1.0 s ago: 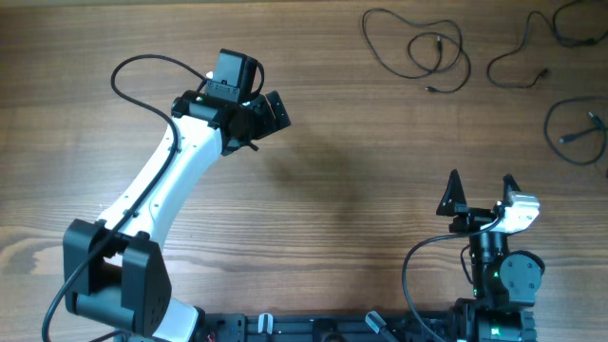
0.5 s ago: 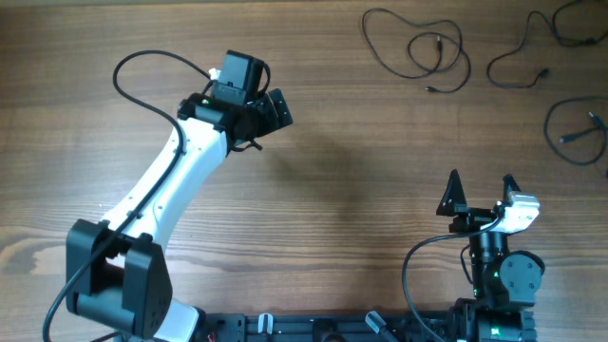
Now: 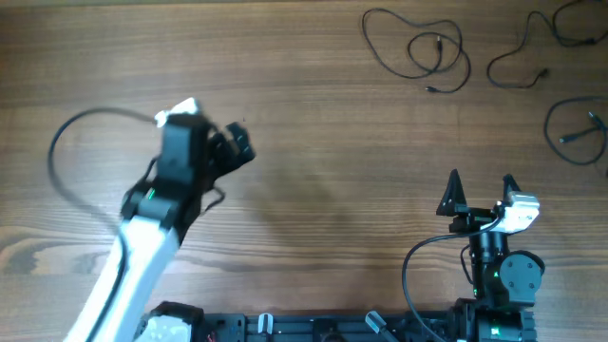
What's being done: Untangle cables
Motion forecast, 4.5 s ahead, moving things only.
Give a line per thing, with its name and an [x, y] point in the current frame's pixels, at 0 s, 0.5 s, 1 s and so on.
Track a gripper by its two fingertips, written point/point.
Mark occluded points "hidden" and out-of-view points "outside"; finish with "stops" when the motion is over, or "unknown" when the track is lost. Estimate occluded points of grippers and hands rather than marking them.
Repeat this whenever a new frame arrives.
robot's left gripper: [203, 153]/[245, 134] [162, 179]/[208, 172] [164, 176]/[214, 180] [176, 179]/[225, 186] stops
robot's right gripper: [455, 171]/[505, 175] [455, 171]/[505, 175] [455, 171]/[505, 175] [455, 171]/[506, 175] [455, 171]/[506, 175] [455, 171]/[505, 175] [455, 171]/[506, 175] [442, 175]/[497, 171] stops

